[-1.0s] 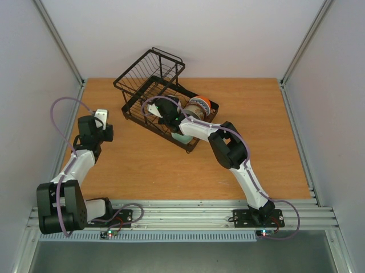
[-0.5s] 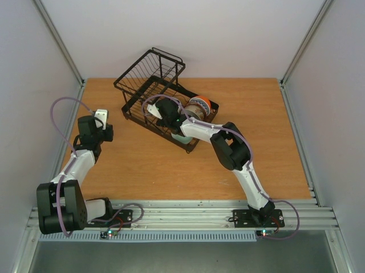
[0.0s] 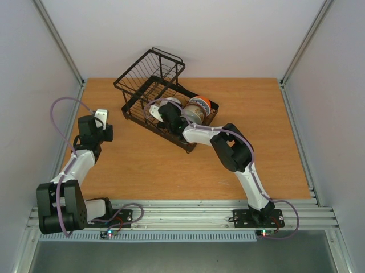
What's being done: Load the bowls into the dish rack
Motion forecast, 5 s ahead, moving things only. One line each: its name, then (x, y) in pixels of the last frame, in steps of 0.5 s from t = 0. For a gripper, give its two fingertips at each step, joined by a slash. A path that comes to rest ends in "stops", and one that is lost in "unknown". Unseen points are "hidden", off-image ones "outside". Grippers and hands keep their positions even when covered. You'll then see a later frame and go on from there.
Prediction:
right gripper: (171, 106)/(179, 111) (172, 108)/(179, 112) (172, 109)/(180, 113) (179, 122)/(188, 117) (184, 127)/(192, 120) (185, 128)/(193, 121) (185, 130)/(193, 123) (186, 131)/(193, 124) (186, 132)/(193, 125) (186, 131)/(193, 124) (187, 129)/(194, 122)

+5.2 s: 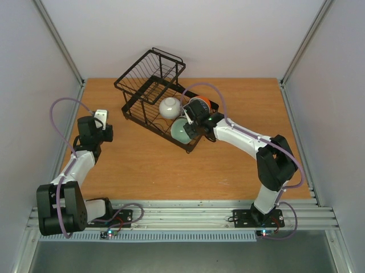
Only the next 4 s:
right gripper: (187, 129)/(194, 122) (187, 129)/(194, 122) (184, 129)/(191, 126) (177, 130)/(186, 134) (175, 133)/(184, 138) (177, 132)/(188, 137) (186, 135)/(201, 134) (197, 149)/(223, 127) (213, 151)/(243, 136)

